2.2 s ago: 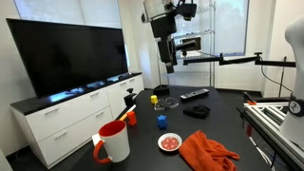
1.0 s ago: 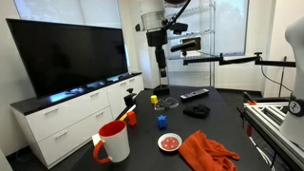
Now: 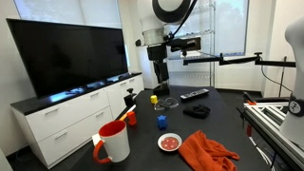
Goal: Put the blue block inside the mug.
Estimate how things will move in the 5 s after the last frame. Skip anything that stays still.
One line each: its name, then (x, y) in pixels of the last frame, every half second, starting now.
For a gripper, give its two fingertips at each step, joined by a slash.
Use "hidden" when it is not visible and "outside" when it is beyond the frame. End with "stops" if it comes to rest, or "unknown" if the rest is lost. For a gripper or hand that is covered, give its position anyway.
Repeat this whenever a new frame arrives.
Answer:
gripper: (160, 83)/(165, 89) (163, 94)/(168, 101) (159, 97)/(164, 105) (154, 102)/(158, 110) (153, 103)/(157, 112) (152, 103)/(156, 112) (153, 100)/(156, 109) (154, 101)/(157, 110) (158, 106)/(162, 116) (159, 108)/(163, 118) (157, 112)/(162, 122)

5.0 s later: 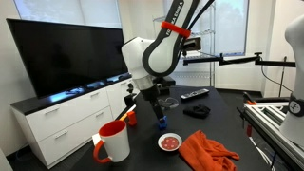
blue star-shaped block: (162, 122) (162, 121) (162, 121) (162, 121) (162, 121) (162, 120) (161, 120) (160, 119) (151, 114) (139, 107) (123, 102)
gripper: (157, 112)/(162, 122) (156, 110)/(161, 120) (159, 108)/(164, 118) (161, 109)/(167, 118) (161, 110)/(168, 120) (161, 112)/(167, 121) (163, 116)/(165, 119) (163, 115)/(165, 119) (155, 112)/(158, 116) (144, 103)/(147, 107) (129, 98)/(130, 102)

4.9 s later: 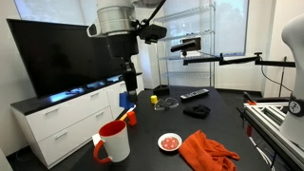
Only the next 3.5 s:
blue star-shaped block: (126, 100) (115, 106) (108, 110) (106, 114) hidden hidden hidden hidden
gripper: (132, 97)/(134, 101) (122, 104)/(122, 108) (116, 107)/(114, 112) (114, 111)/(111, 115) (113, 109)/(108, 118) (119, 102)/(112, 114) (150, 81)/(146, 87) (153, 82)/(150, 88)

